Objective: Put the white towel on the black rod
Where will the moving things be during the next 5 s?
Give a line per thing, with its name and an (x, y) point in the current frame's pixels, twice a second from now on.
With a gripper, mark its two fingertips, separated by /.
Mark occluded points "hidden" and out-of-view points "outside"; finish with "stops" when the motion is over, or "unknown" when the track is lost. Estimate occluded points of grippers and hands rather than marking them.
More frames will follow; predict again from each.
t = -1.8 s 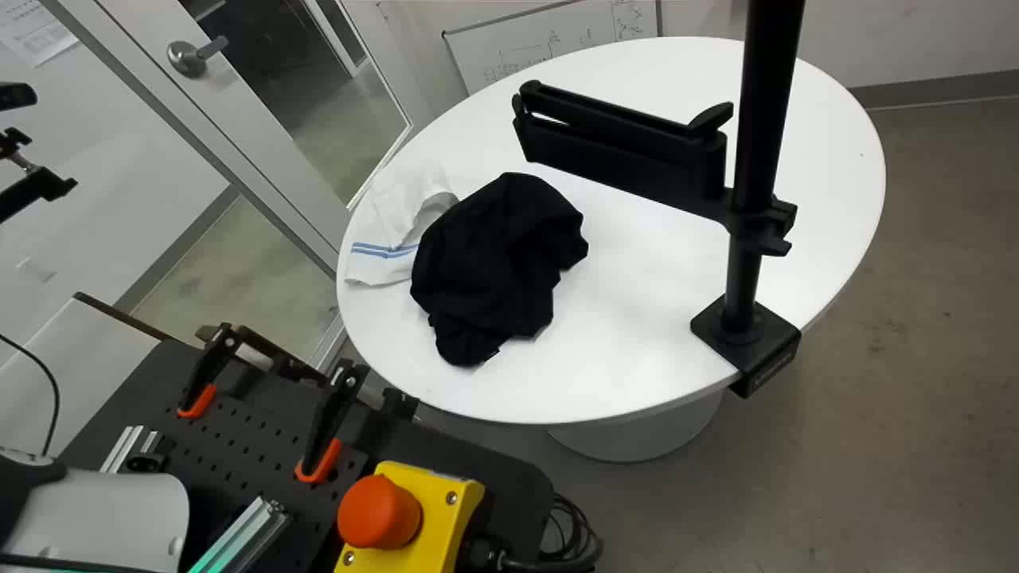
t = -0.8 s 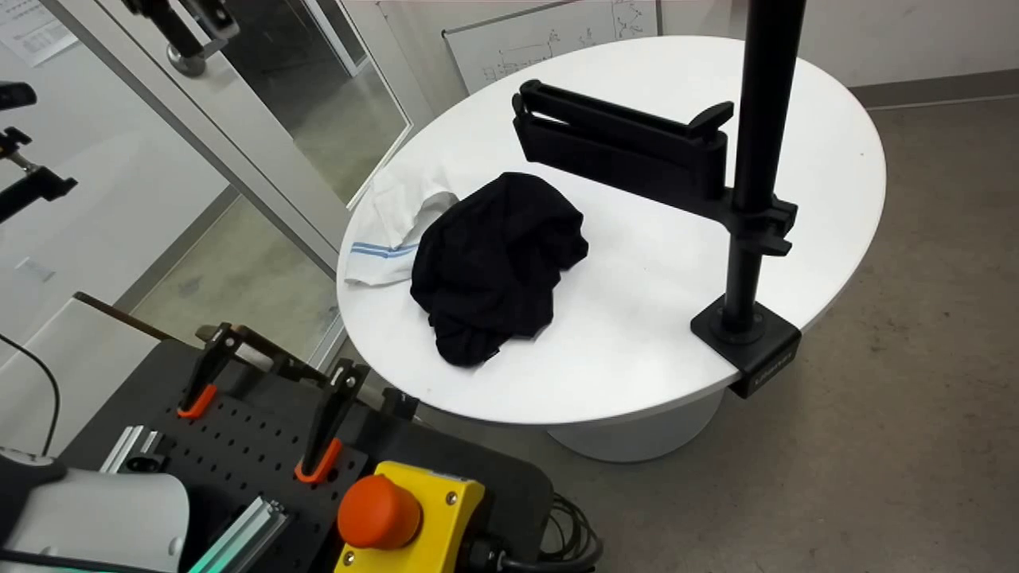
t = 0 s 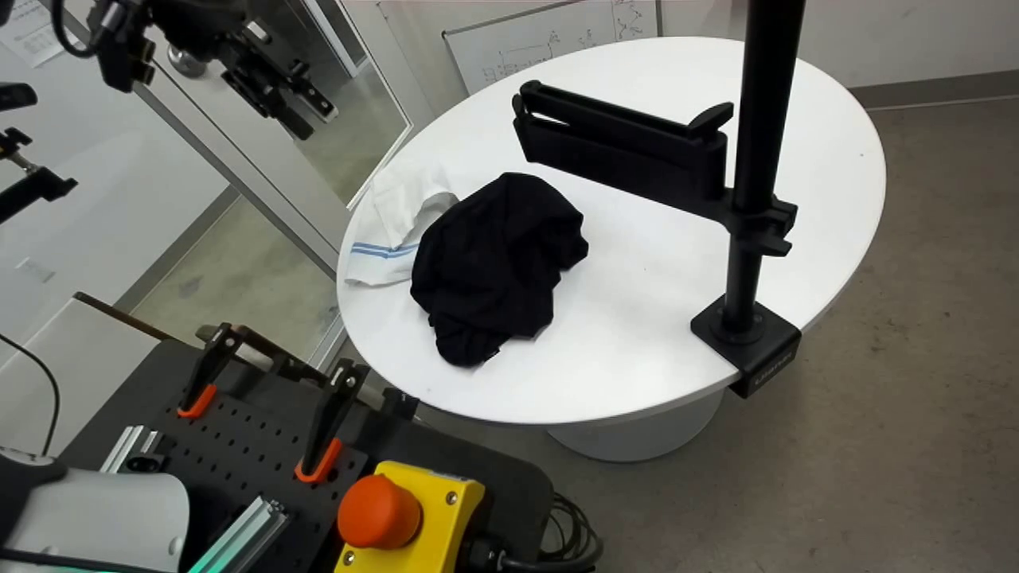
gripper: (332, 116)/(310, 133) (376, 156)/(356, 164) (400, 171)/(381, 182) (417, 169)/(397, 183) (428, 198)/(400, 204) (418, 199)/(383, 204) (426, 201)/(390, 213) (441, 198)/(408, 213) (445, 212)/(427, 221) (438, 216)/(436, 217) (420, 191)/(419, 192)

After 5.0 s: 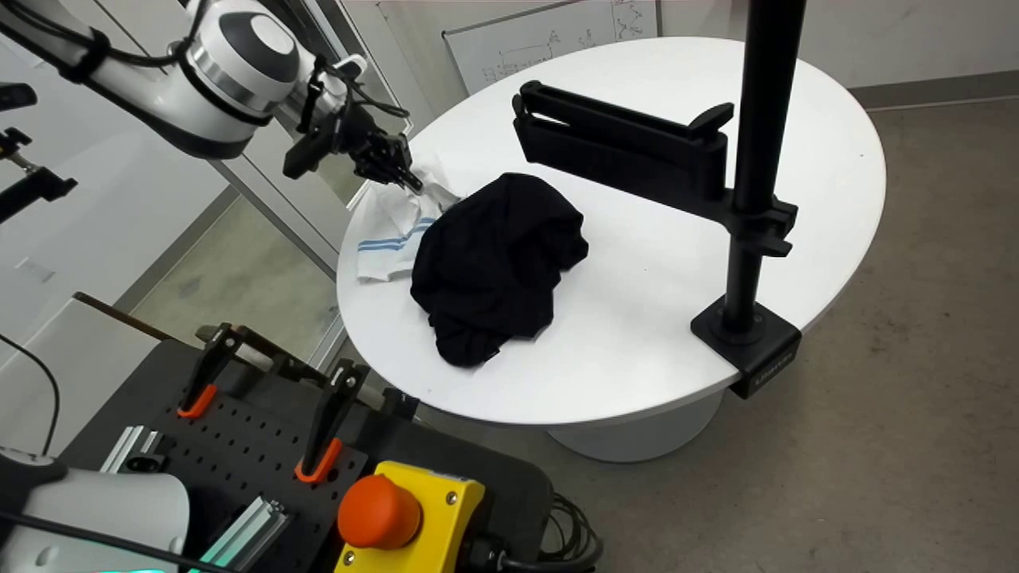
white towel with blue stripes: (401, 221) (415, 169) (409, 123) (401, 106) (391, 121) (369, 135) (406, 136) (456, 131) (493, 124) (531, 117) (554, 108)
gripper: (420, 191)/(419, 192) (373, 121)/(371, 122) (355, 40)/(354, 42) outside outside outside outside outside outside outside outside

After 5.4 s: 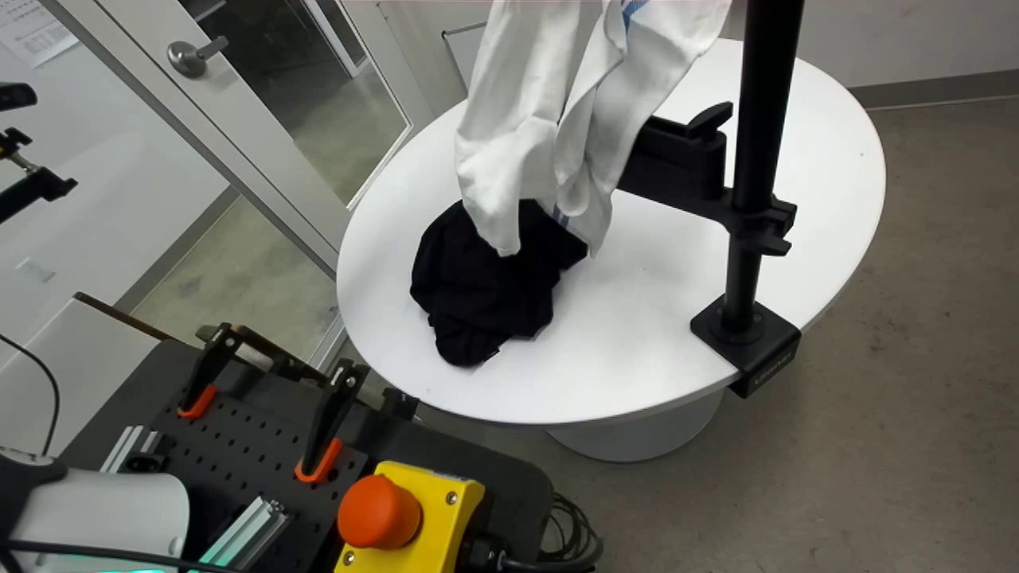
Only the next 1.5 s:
white towel with blue stripes: (572, 102) (577, 133) (563, 170) (564, 170)

